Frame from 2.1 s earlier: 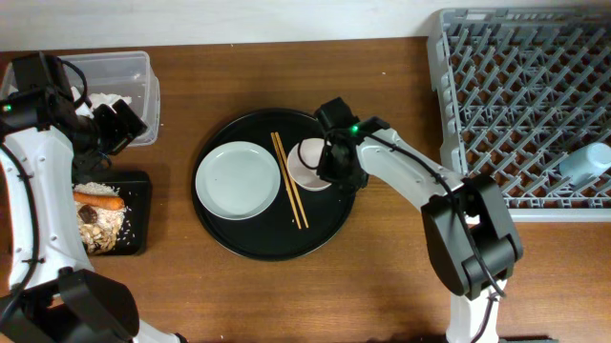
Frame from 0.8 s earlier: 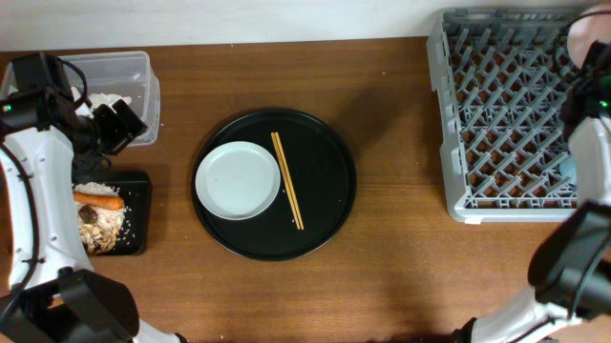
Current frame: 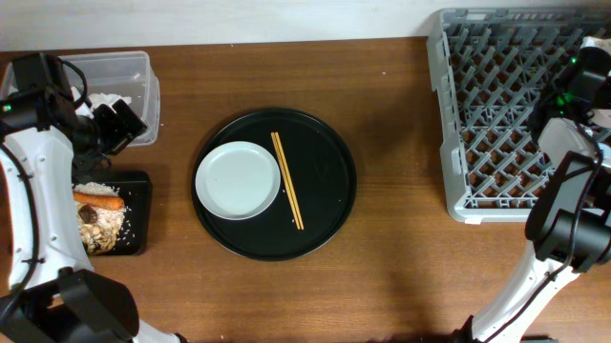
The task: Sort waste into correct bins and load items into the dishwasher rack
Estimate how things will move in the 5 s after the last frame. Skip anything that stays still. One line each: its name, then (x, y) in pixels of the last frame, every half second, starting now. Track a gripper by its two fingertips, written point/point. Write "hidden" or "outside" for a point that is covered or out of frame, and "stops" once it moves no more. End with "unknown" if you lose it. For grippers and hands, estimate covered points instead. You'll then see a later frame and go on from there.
small pink bowl: hidden hidden (605, 105) (606, 104) (608, 104) (609, 103) (609, 104) (609, 106) (604, 87) (576, 53) (544, 48)
right gripper: (598, 88)/(604, 91) (599, 90)/(606, 94) (601, 92)/(607, 96) outside outside outside outside (601, 95)/(607, 99) (591, 81)/(597, 85) (564, 51)/(568, 57) (536, 46)/(540, 52)

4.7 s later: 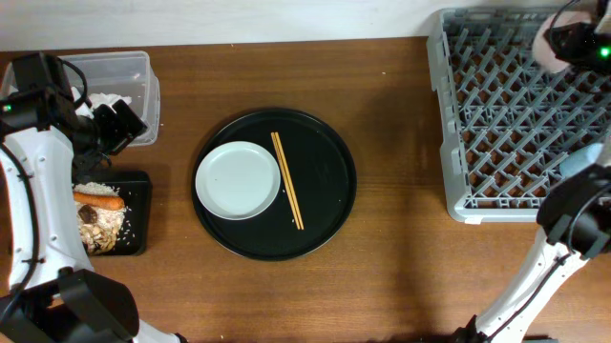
small pink bowl: (561, 42) (533, 51) (543, 63) (553, 63) (552, 75) (552, 88) (552, 95) stops
right gripper: (552, 41)/(556, 47) (525, 50)/(529, 55) (536, 56)/(539, 62) (546, 60)/(552, 70) (468, 71)/(477, 80) (389, 81)/(402, 91) (332, 100)/(348, 108) (307, 132)/(326, 137) (283, 164)/(303, 165) (277, 175)/(299, 174) (276, 174)/(301, 172)

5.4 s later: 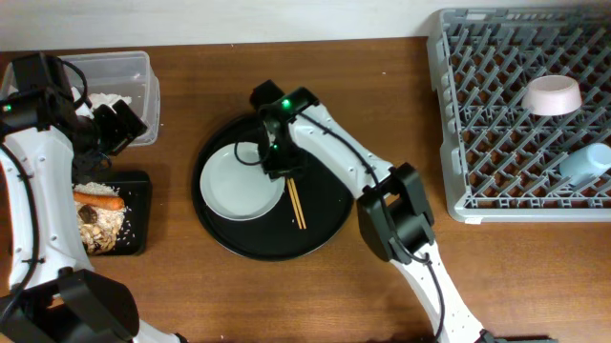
pale round plate: (243, 181) (241, 182) (239, 182) (238, 182) (237, 184) (238, 189) (311, 105) (507, 51) hidden hidden hidden
right gripper: (270, 174)/(296, 173) (268, 176)/(294, 175) (265, 179)/(290, 179) (260, 186)/(284, 187) (262, 190)/(282, 191) (269, 185)/(280, 187) (350, 105)/(358, 110) (541, 70)/(548, 75) outside outside outside

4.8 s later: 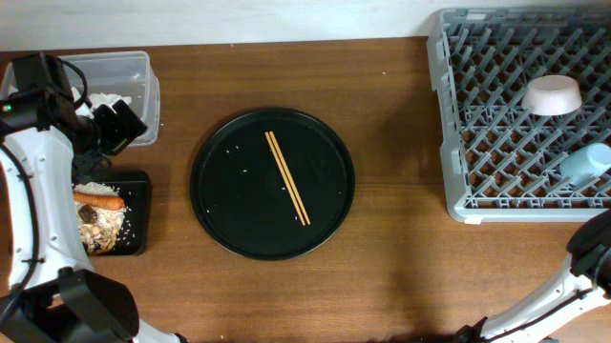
right gripper: outside outside outside outside outside (523, 50)/(531, 72) (407, 71)/(416, 94) (307, 117)/(318, 130) (283, 153)/(305, 157) (279, 171)/(305, 172) (283, 172)/(311, 172)

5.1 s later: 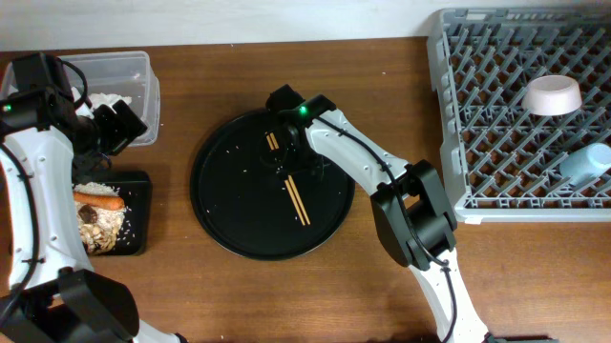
wooden chopstick: (290, 178) (290, 178) (305, 172) (311, 170) (308, 171) (349, 137) (448, 90) (482, 97) (467, 127) (464, 135) (464, 135)
right gripper: (284, 172)/(313, 172) (283, 172)/(314, 173) (299, 172)/(316, 172) (306, 171)/(315, 171) (304, 171)/(313, 171) (345, 140)/(354, 140) (445, 96)/(450, 99) (481, 80)/(484, 87) (449, 82)/(455, 90) (361, 107)/(376, 113) (272, 154)/(294, 157)

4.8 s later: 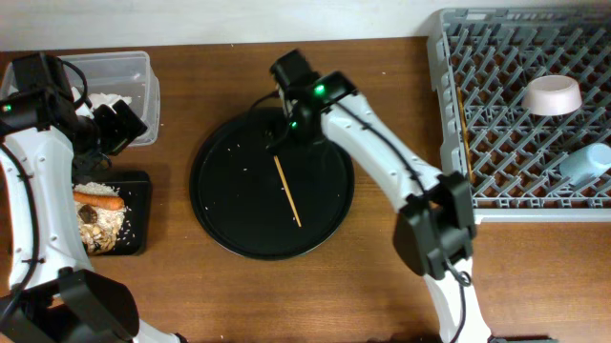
wooden chopstick: (284, 179) (284, 179) (284, 179) (291, 180) (374, 97) (494, 76) (464, 135) stops
right gripper: (275, 139)/(296, 143) (266, 176)/(291, 177) (271, 182)/(294, 181) (287, 181)/(296, 179) (369, 97)/(378, 96) (492, 71)/(495, 76) (454, 84)/(460, 92) (453, 114)/(464, 126) (450, 149)/(464, 165) (437, 200)/(448, 227) (431, 200)/(439, 220)

